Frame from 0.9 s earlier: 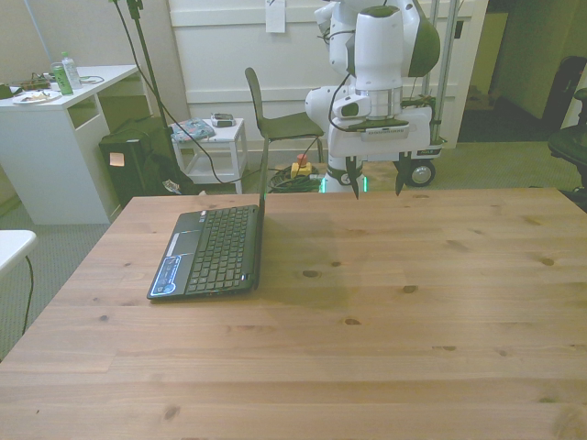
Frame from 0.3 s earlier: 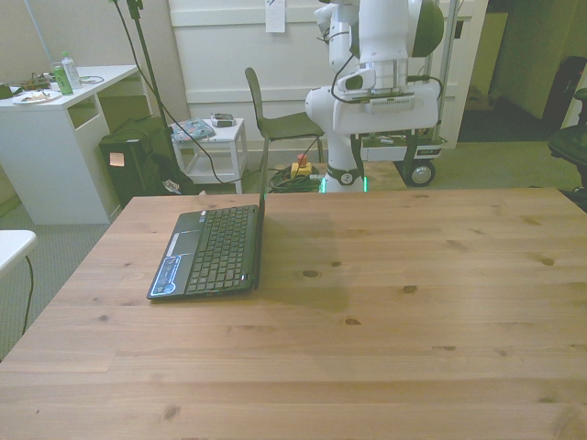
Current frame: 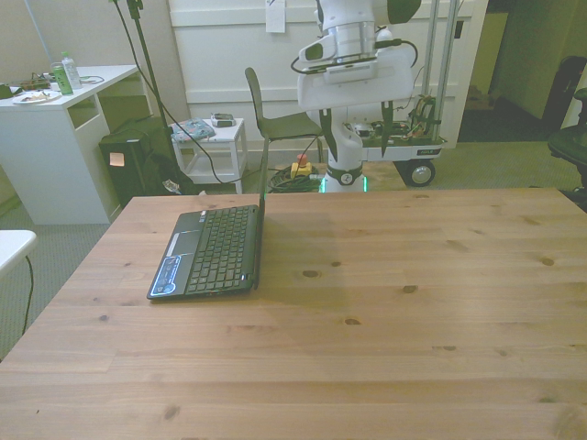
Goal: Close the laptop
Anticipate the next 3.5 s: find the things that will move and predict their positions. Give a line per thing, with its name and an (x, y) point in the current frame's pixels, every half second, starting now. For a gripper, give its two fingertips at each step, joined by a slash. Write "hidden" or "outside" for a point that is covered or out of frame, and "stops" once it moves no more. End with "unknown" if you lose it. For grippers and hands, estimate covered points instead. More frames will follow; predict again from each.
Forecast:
robot gripper: (336, 159)/(383, 156) (299, 169)/(339, 166) (298, 164)/(327, 162) (296, 165)/(308, 164) (271, 169)/(275, 168) (225, 181)/(229, 180) (202, 210)/(206, 209) (193, 226)/(197, 225)

